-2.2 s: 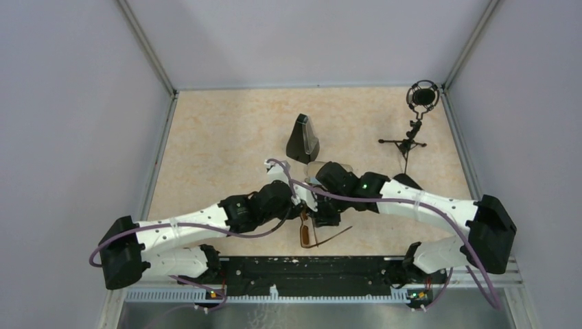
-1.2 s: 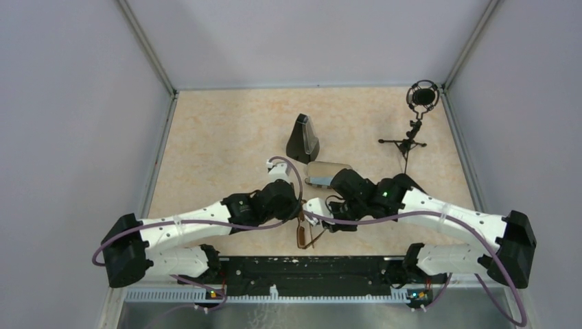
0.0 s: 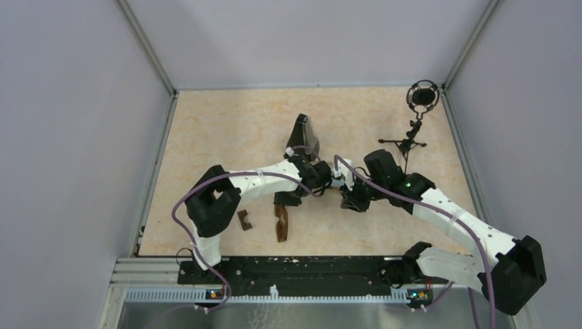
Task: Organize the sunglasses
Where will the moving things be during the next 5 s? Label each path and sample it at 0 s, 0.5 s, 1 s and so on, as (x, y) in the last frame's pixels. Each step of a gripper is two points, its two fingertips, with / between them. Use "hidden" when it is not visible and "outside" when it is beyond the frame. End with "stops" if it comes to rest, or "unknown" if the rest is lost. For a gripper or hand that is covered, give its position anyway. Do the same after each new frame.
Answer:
brown sunglasses: (281, 221) (282, 219) (282, 219) (282, 219) (282, 219) (282, 220) hidden (310, 191) (327, 167) (331, 170) (331, 176)
robot's left gripper: (274, 202)/(282, 203) (268, 203)/(287, 203) (230, 192)/(253, 181) (216, 187)/(238, 174) (217, 186)/(240, 174) (220, 185)/(242, 174) (223, 184)/(246, 174) (230, 183)/(253, 176) (241, 188)/(260, 184) (245, 190)/(264, 187) (247, 190)/(266, 188)
robot's right gripper: (341, 205)/(343, 201) (338, 215)/(340, 204) (305, 234)/(309, 208) (279, 238)/(287, 212) (284, 236)/(293, 214) (290, 229)/(295, 215) (298, 220)/(300, 208) (325, 195)/(327, 183) (338, 175)/(341, 165) (341, 178)/(343, 169) (340, 183)/(342, 175)

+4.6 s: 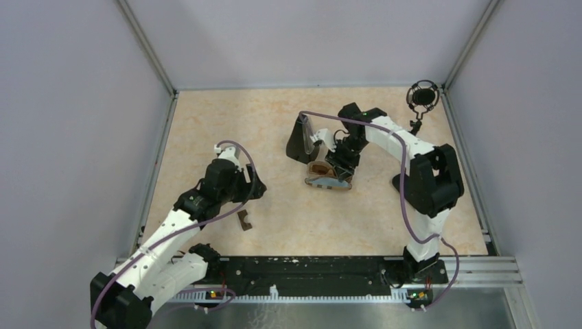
plaid glasses case with tan lining: (328, 175) (328, 175) (328, 175) (328, 175) (328, 175) (328, 175) (328, 175) (330, 178) (330, 182) (327, 187) (325, 193)
robot's left gripper: (246, 190)/(265, 187) (248, 191)/(266, 188) (251, 192)/(269, 189) (253, 192)/(270, 190) (283, 201)/(297, 203) (313, 202)/(326, 202) (324, 201)/(331, 199) (327, 195)/(333, 194) (325, 196)/(330, 195) (329, 195)/(334, 195) (327, 210)/(335, 210)
robot's right gripper: (340, 180)/(342, 171) (340, 184)/(342, 176) (339, 185)/(341, 177) (337, 187)/(341, 170) (344, 169)/(351, 151) (338, 140)/(343, 131) (335, 152)/(339, 147) (332, 168)/(336, 163) (335, 173)/(340, 166) (325, 180)/(330, 173) (337, 172)/(352, 156)

